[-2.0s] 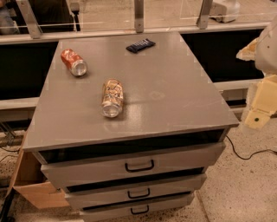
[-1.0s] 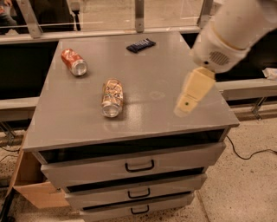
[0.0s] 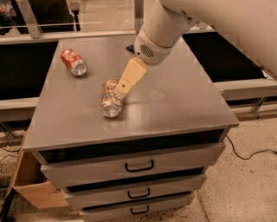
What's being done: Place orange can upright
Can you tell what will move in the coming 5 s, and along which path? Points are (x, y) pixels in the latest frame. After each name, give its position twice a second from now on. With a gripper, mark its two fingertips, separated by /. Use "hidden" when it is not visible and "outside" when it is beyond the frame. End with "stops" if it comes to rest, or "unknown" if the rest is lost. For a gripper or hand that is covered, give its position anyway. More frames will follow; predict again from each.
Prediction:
orange can: (113, 98) (113, 98) (113, 98) (113, 98) (113, 98) (113, 98) (113, 98) (113, 98) (113, 98) (114, 91) (117, 80)
robot gripper: (118, 95)/(135, 47) (105, 92)/(130, 48) (85, 88)/(133, 55) (81, 87)/(136, 57) (84, 88)/(142, 67) (85, 89)/(144, 77) (86, 91)/(145, 85) (94, 95)/(137, 91) (100, 96)/(127, 95) (102, 88)/(127, 86) (103, 77)/(130, 72)

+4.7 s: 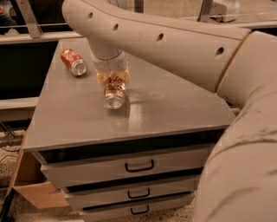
orange can: (114, 89) (118, 76) (121, 67) (112, 61) (106, 59) (102, 59) (100, 62) (101, 66) (106, 71) (108, 74) (107, 75)
robot gripper: (102, 86)/(128, 83) (103, 72)/(131, 66) (103, 62)/(132, 54) (94, 52)/(118, 45) (88, 48)/(109, 41) (82, 47)/(101, 39) (80, 48)/(99, 41) (82, 52)/(99, 45) (88, 59)/(101, 50) (89, 64)/(101, 53) (89, 65)/(101, 54)

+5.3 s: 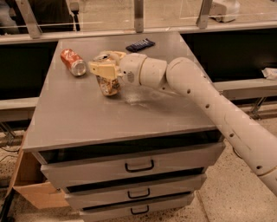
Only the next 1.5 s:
robot gripper: (88, 66)/(101, 54) (92, 77)/(112, 57) (96, 88)/(124, 59) (98, 96)/(132, 61)

